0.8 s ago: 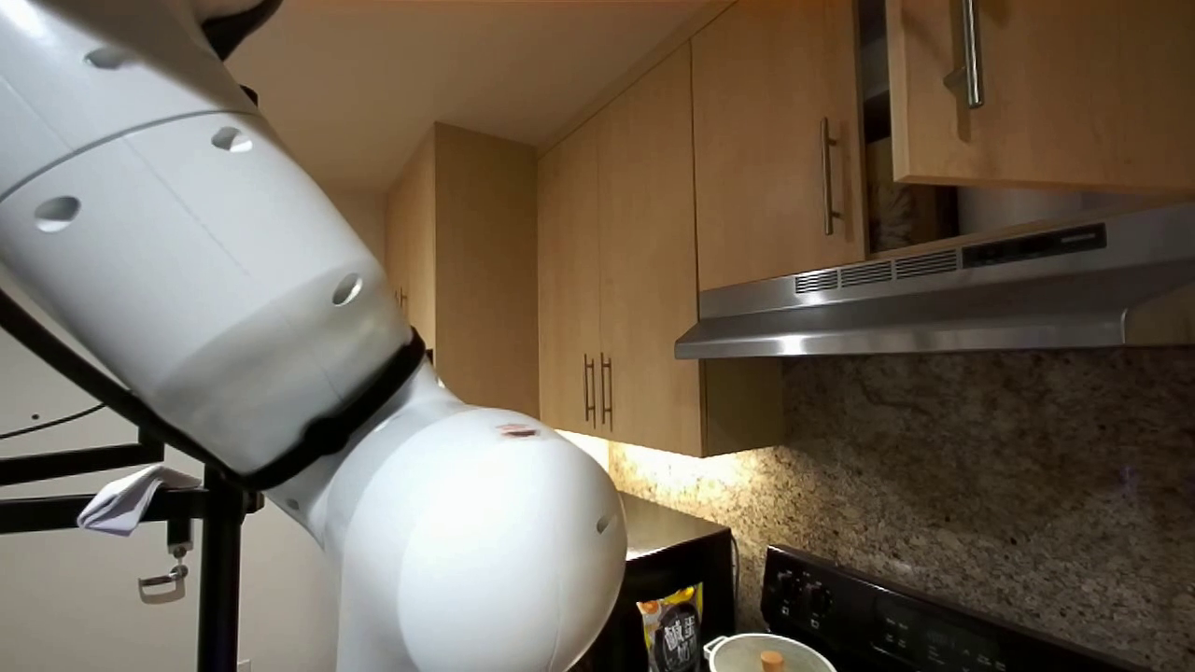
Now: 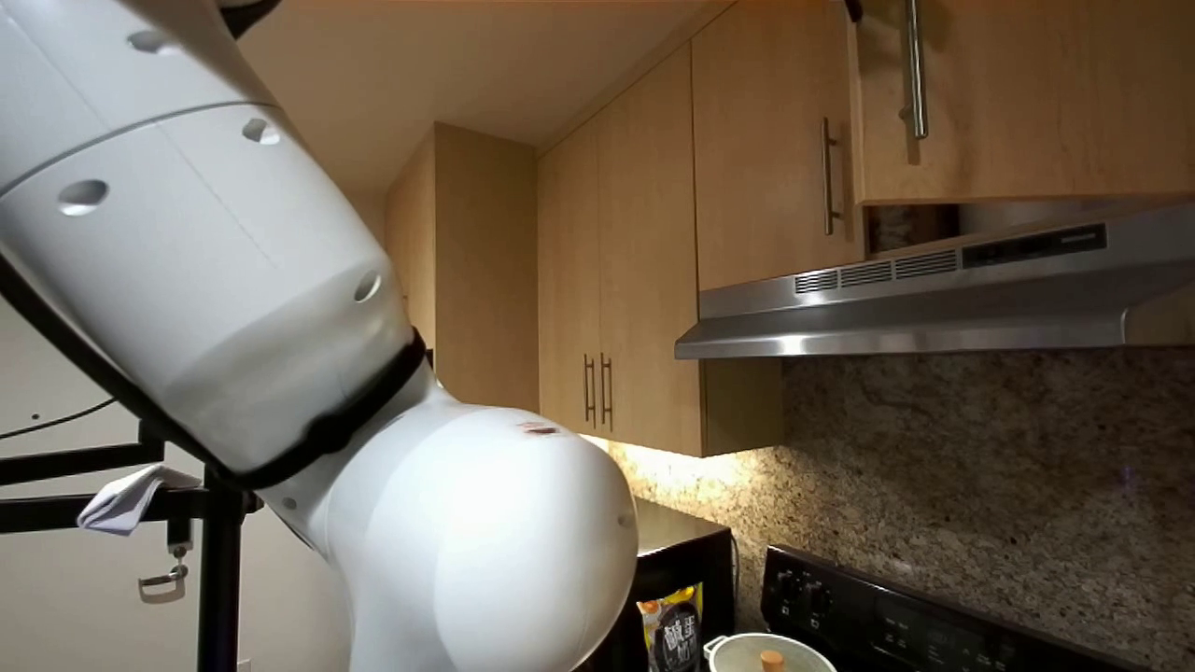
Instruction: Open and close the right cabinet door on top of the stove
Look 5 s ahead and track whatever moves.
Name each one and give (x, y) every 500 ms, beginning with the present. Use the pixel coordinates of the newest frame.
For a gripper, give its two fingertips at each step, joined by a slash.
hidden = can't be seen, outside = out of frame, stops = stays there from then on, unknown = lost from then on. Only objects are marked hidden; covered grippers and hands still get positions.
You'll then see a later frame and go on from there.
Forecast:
gripper: outside/(863, 18) outside/(830, 40) outside/(827, 45) (874, 36)/(789, 69) (848, 65)/(770, 87) (834, 97)/(762, 114) (833, 97)/(767, 113) (840, 97)/(779, 114) (845, 106)/(785, 123) (853, 73)/(791, 94) (905, 1)/(832, 35)

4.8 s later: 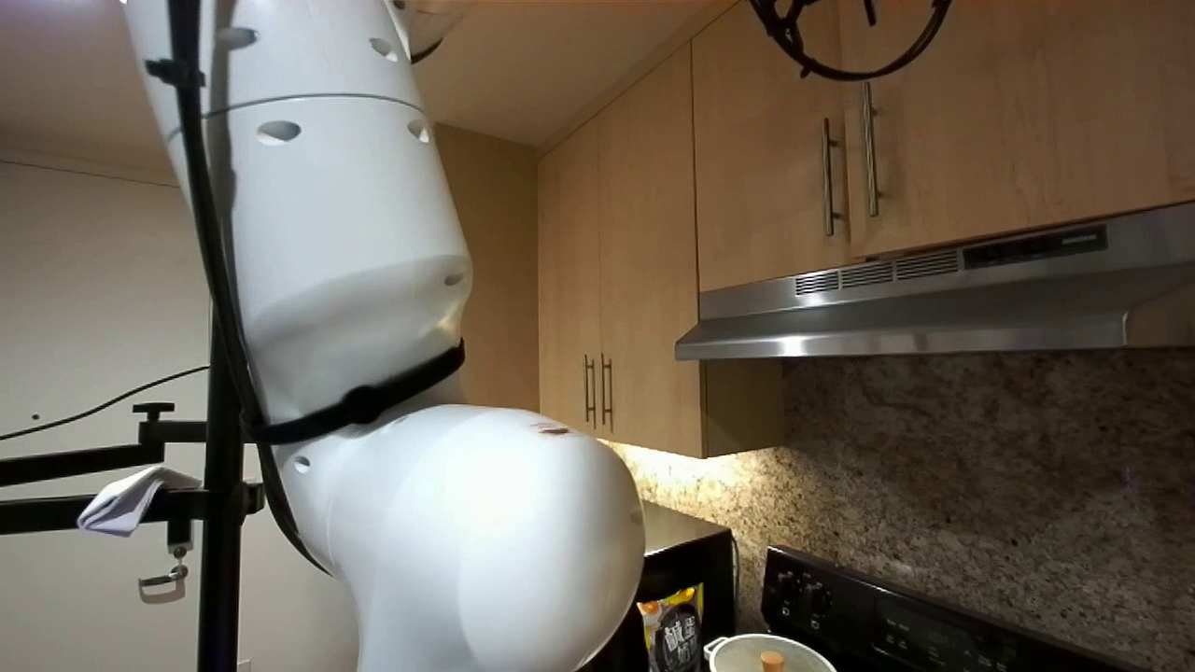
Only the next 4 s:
gripper: (871, 22)/(805, 49) (974, 8)/(883, 50) (1092, 61)/(964, 120) (1118, 192)/(973, 230) (1123, 207)/(975, 241) (1100, 251)/(958, 276) (1045, 362)/(911, 361) (1034, 383)/(902, 378) (1012, 420)/(891, 407)

